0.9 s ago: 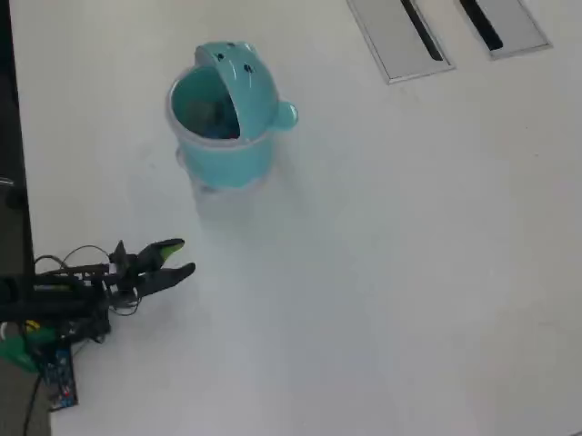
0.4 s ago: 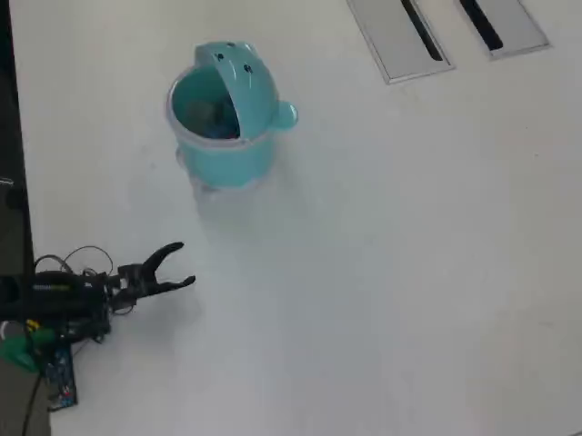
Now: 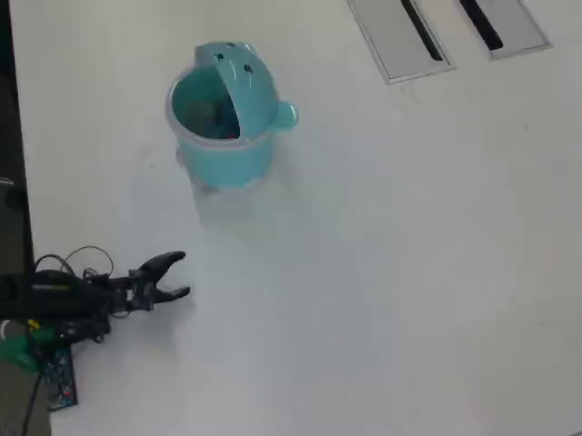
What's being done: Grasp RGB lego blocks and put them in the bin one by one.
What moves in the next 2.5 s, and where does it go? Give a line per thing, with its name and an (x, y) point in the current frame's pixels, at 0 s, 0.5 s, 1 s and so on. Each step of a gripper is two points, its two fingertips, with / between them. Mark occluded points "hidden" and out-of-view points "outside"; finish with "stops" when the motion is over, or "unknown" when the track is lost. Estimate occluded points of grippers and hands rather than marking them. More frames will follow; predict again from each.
gripper: (186, 257)/(187, 281) (190, 267)/(185, 288) (187, 273)/(177, 292) stops

